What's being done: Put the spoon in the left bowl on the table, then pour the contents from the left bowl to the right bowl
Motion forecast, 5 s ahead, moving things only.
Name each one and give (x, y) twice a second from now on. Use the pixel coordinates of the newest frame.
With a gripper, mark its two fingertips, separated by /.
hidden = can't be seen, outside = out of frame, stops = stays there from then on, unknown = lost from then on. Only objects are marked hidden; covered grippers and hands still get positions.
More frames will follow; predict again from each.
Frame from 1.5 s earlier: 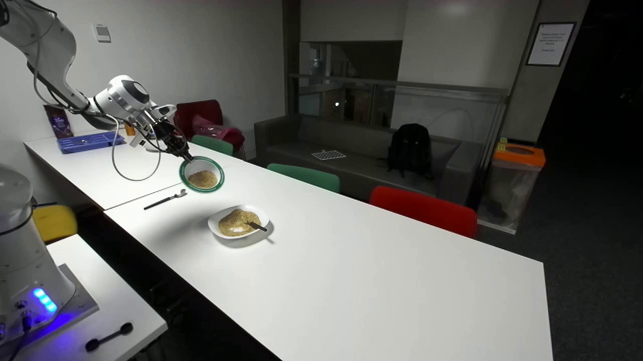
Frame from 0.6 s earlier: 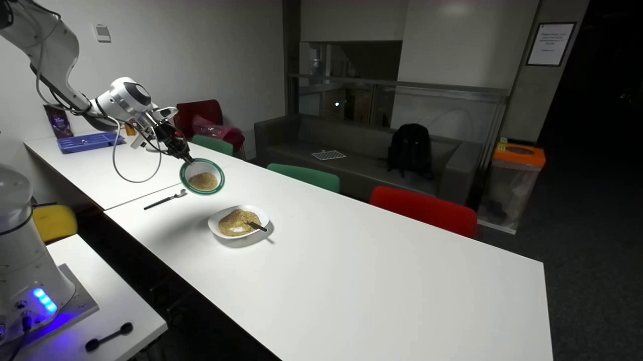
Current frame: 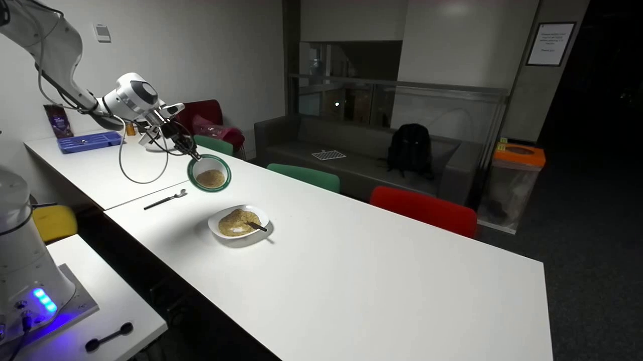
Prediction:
gripper: (201, 160)/(199, 161) (205, 159)/(204, 159) (206, 158)/(205, 158) (207, 157)/(205, 157) (207, 156)/(205, 156) (208, 156)/(206, 155) stops

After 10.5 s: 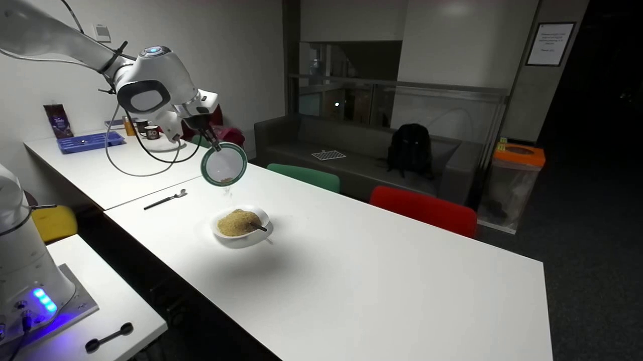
white bowl with green rim: (224, 163) (224, 163) (224, 159) (223, 155) (220, 150) (213, 146) (216, 144) (222, 143) (230, 151) (235, 162) (229, 167)
gripper: (220, 151)/(218, 149) (221, 150)/(220, 148) (220, 147)/(218, 146) (222, 144)/(220, 142) (219, 140)/(218, 138) (214, 136)/(212, 134) (214, 134)/(213, 132) (221, 132)/(220, 130) (231, 135)/(229, 134) (228, 149)/(226, 149) (219, 156)/(217, 156)

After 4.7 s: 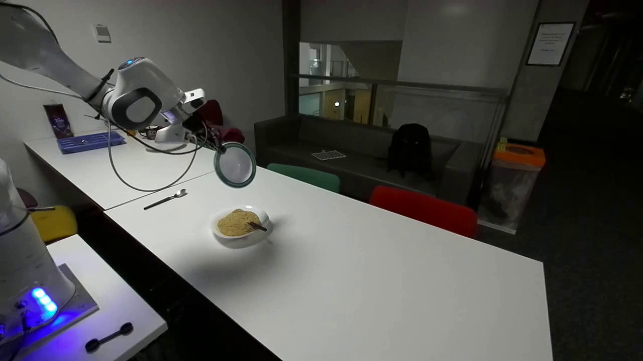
white bowl with green rim: (234, 164) (224, 169) (213, 169) (202, 170) (197, 172) (192, 173) (188, 175) (186, 177) (189, 181) (201, 188) (200, 189)
gripper: (225, 152)/(223, 152) (214, 158)/(211, 159) (202, 159)/(200, 160) (190, 160)/(187, 161) (183, 162)/(181, 163) (184, 163)/(182, 164) (171, 167)/(169, 168) (164, 169)/(162, 170) (176, 172)/(174, 174) (188, 179)/(187, 181) (187, 180)/(185, 181)

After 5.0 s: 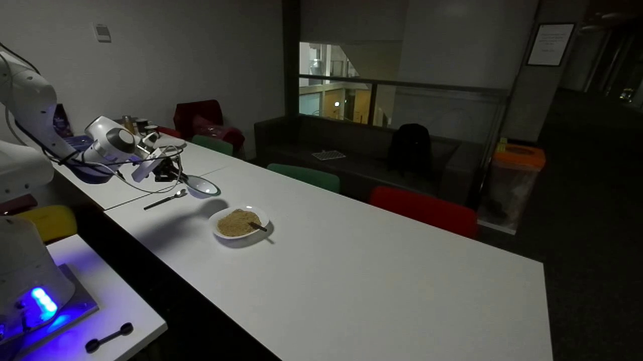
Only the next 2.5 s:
white bowl with green rim: (200, 189) (197, 192) (199, 198) (200, 201) stops
gripper: (187, 180)/(185, 181) (184, 183)/(182, 185) (182, 186)/(181, 188) (186, 182)/(176, 191) (190, 175)/(175, 188) (200, 154)/(185, 164)

